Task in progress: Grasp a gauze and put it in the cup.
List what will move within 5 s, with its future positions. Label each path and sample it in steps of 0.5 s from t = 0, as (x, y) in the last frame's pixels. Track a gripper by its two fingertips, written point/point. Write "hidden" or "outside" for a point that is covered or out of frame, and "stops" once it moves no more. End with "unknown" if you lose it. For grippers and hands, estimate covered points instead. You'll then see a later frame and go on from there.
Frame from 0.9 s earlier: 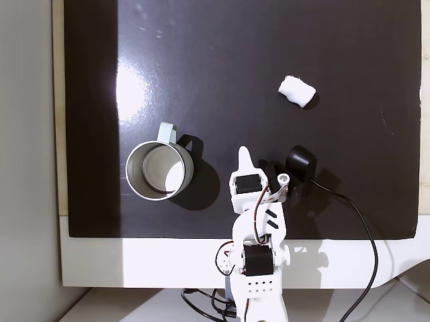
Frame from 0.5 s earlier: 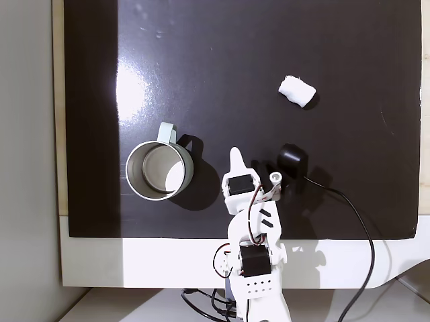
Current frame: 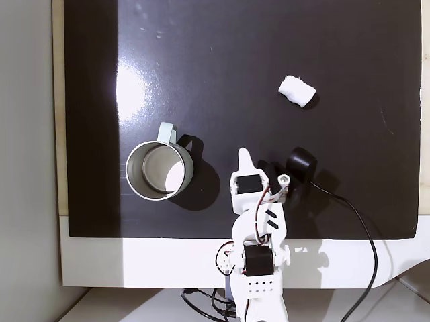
white gauze roll: (297, 91) (297, 91) (297, 91) (297, 91) (297, 91) (296, 92) (293, 97) (292, 103) (296, 109) hidden hidden
gripper: (246, 149)/(246, 149) (271, 132)/(271, 132) (283, 122)/(291, 110) (299, 108)/(317, 85) (294, 104)/(309, 78) (291, 106)/(304, 81) (290, 105)/(294, 99) (294, 109)/(296, 104) (304, 117)/(307, 112) (247, 102)/(249, 96) (172, 137)/(169, 132)

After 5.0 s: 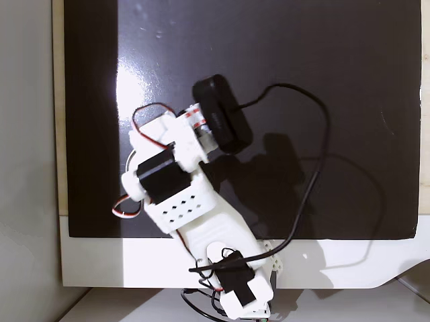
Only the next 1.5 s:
gripper: (172, 137)/(169, 132) (169, 164)/(165, 160) (167, 168)/(142, 141) (164, 170)/(133, 138)

